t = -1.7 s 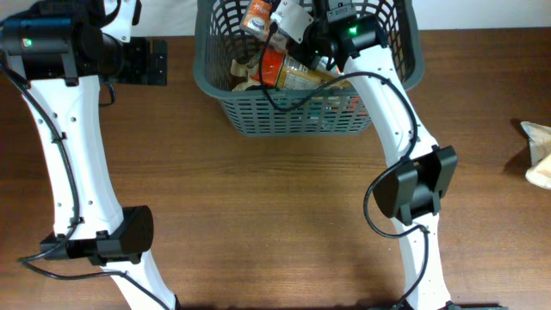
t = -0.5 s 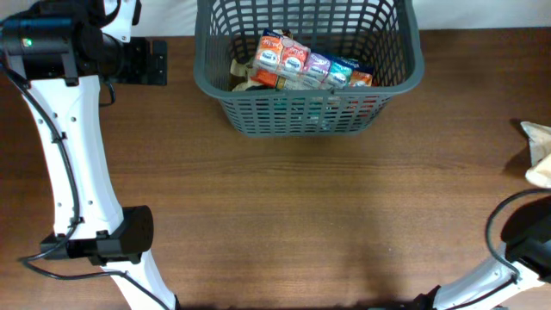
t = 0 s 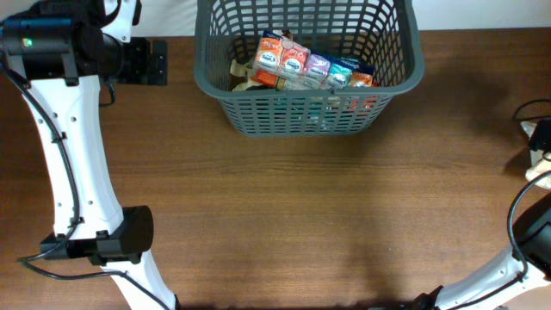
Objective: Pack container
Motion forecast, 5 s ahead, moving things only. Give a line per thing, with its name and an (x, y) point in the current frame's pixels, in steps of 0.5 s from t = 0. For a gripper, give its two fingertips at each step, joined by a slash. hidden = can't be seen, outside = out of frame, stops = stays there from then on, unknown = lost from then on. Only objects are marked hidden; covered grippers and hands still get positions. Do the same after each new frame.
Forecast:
multicolour tissue multipack: (313, 65) (313, 65) (313, 65) (313, 65) (313, 65) (313, 65) (313, 67) (316, 74) stops
beige pouch: (542, 155) (542, 155) (542, 155) (510, 112) (470, 58) (402, 17) (287, 26) (275, 44) stops
robot's right gripper: (538, 142)/outside (532, 145)/outside (534, 152)/outside (544, 152)/(544, 153) (542, 44)/(542, 44) outside (280, 13)/(280, 13) (267, 38)/(281, 24) outside outside outside

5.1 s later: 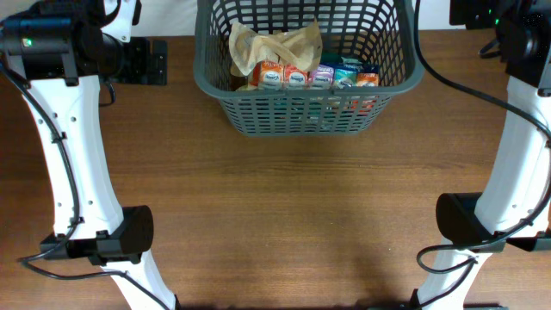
robot's left gripper: (112, 63)/(166, 67) (112, 63)/(166, 67) (112, 63)/(166, 67) (112, 63)/(166, 67) (112, 63)/(166, 67) (112, 63)/(166, 67) (112, 63)/(166, 67) (112, 63)/(166, 67) (121, 70)/(176, 76) (105, 82)/(167, 88) (130, 164)/(183, 166)
robot's right gripper: outside outside outside (532, 65)/outside (427, 171)/(489, 164) (391, 198)/(438, 190) (393, 201)/(439, 195) stops

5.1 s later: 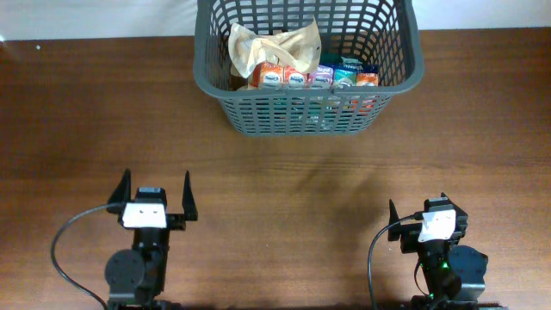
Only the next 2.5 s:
robot's left gripper: (132, 171)/(185, 173) (139, 183)/(189, 184) (136, 184)/(187, 185) (145, 191)/(193, 193) stops

